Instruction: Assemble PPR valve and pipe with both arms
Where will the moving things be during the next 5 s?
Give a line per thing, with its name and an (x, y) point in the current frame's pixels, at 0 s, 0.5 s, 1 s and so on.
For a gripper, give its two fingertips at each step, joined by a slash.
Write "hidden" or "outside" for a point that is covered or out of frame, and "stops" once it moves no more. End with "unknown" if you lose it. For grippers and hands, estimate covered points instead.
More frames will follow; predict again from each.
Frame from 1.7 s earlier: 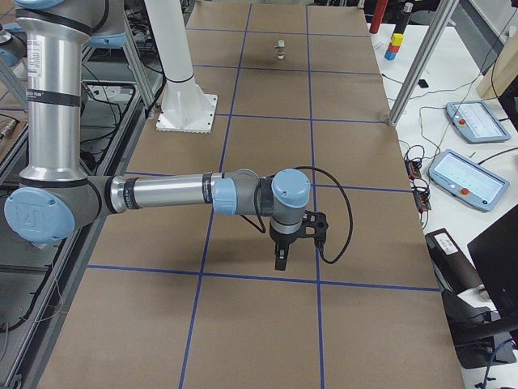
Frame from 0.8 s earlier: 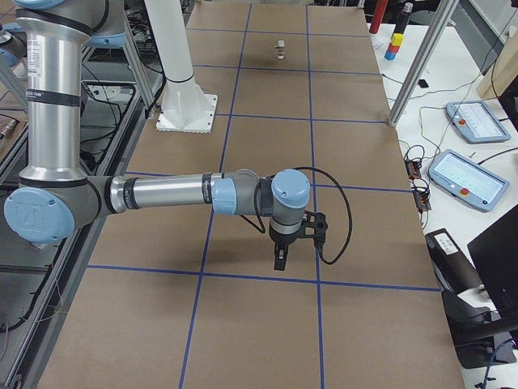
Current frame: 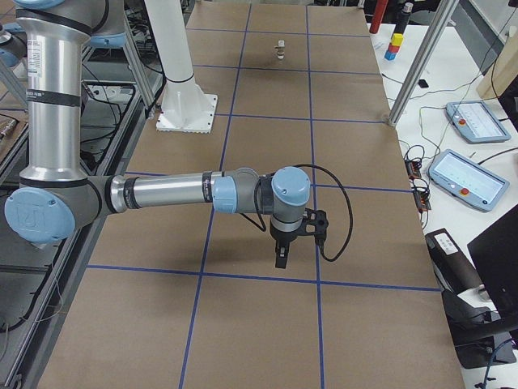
white and brass PPR valve: (280, 49) (280, 49) (280, 49) (280, 49) (280, 49) (280, 49) (280, 49) (281, 47) (281, 45) (283, 65) (286, 82)
robot's left gripper: outside (290, 5)/(290, 12) (282, 26)/(283, 33) (283, 37)/(283, 46) (284, 42)/(284, 51) (282, 43)/(282, 51) (281, 45)/(280, 51) (280, 45)/(280, 49) (281, 42)/(281, 47) (284, 63)/(285, 69) (290, 91)/(291, 97)
robot's right gripper: (282, 236)/(280, 264) (282, 236)/(280, 264) (282, 236)/(280, 263) (282, 236)/(280, 263) (282, 236)/(280, 263) (282, 236)/(280, 264) (282, 237)/(279, 264) (281, 237)/(279, 265) (284, 234)/(282, 261) (286, 228)/(286, 255) (286, 225)/(286, 252)

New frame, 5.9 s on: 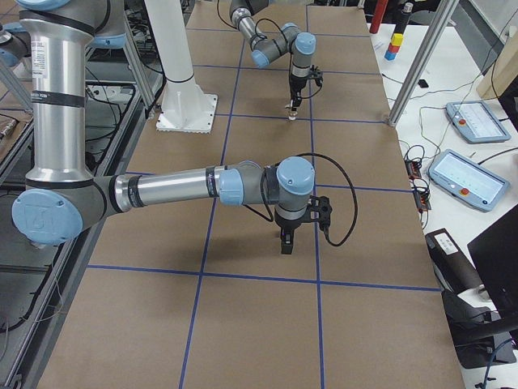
robot's left gripper: (293, 105)/(294, 111) (293, 106)/(294, 112) (292, 106)/(294, 112) (292, 106)/(293, 112) (292, 106)/(293, 112) (292, 101)/(294, 113) (295, 90)/(296, 101) (295, 56)/(293, 66) (295, 40)/(291, 50) stops
robot's right gripper: (286, 222)/(285, 249) (286, 222)/(285, 249) (285, 222)/(285, 249) (285, 222)/(285, 249) (285, 222)/(285, 249) (286, 222)/(285, 249) (289, 218)/(289, 245) (289, 212)/(290, 238) (287, 204)/(289, 228) stops

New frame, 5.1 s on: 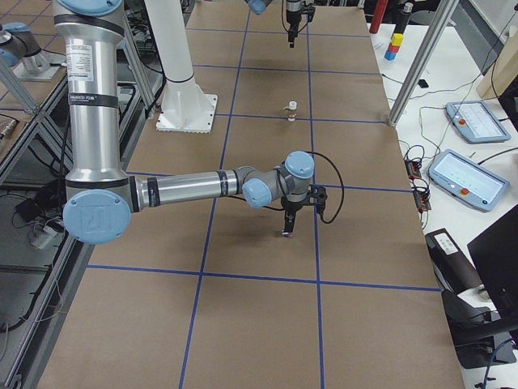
small metal pipe fitting: (285, 233) (285, 233) (285, 233) (285, 233) (285, 233) (285, 233) (285, 233) (288, 225) (299, 199) (309, 173) (309, 148)
robot's right gripper: (290, 208)/(288, 230) (291, 214)/(289, 235) (292, 218)/(290, 238) (290, 223)/(288, 240) (289, 225)/(288, 239) (289, 226)/(288, 238) (288, 226)/(287, 237) (288, 228)/(287, 234) (294, 213)/(293, 220) (312, 166)/(311, 172) (313, 119)/(312, 124)

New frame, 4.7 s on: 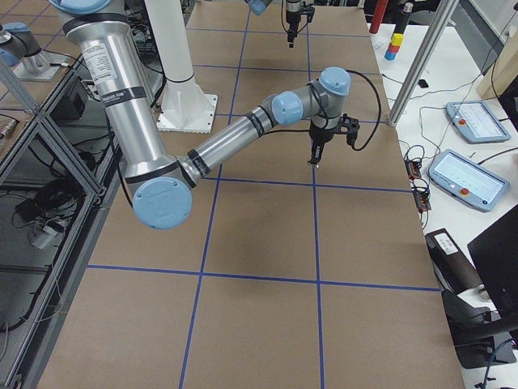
small metal pipe fitting: (313, 164) (306, 139) (299, 115) (292, 92) (291, 93) (290, 95) (290, 96) stops
robot's left gripper: (295, 38)/(291, 48) (295, 35)/(291, 44) (298, 27)/(293, 37) (299, 23)/(294, 33) stops
robot's right gripper: (316, 145)/(315, 151) (309, 106)/(308, 112) (299, 88)/(298, 93) (293, 85)/(292, 90) (294, 84)/(293, 88) (290, 87)/(289, 91) (290, 93)/(290, 96) stops

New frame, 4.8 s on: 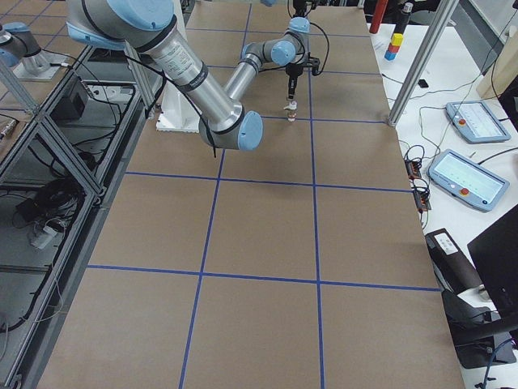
robot's right gripper: (291, 95)/(291, 99) (291, 96)/(291, 100) (291, 97)/(291, 101) (291, 97)/(291, 101) (291, 96)/(291, 100) (293, 97)/(292, 101) (293, 98)/(293, 101) (293, 97)/(293, 101) (293, 97)/(292, 103) (293, 92)/(292, 102) (301, 74)/(298, 88)

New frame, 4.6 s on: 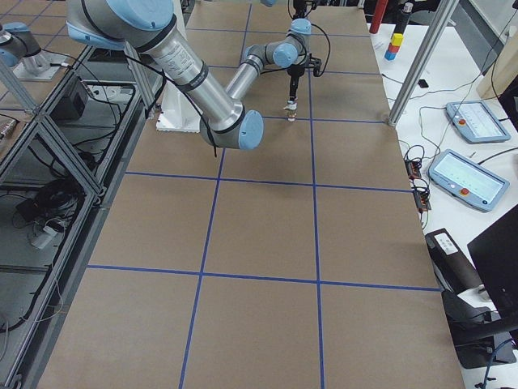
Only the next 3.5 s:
robot's left gripper: (301, 23)/(296, 32) (302, 21)/(297, 30) (306, 5)/(300, 14) outside outside stops
robot's right gripper: (294, 90)/(292, 101) (303, 76)/(300, 89) (314, 124)/(319, 141) (312, 189)/(318, 211) (300, 236)/(302, 261) (288, 245)/(287, 272) (284, 244)/(282, 272) (284, 244)/(283, 272)

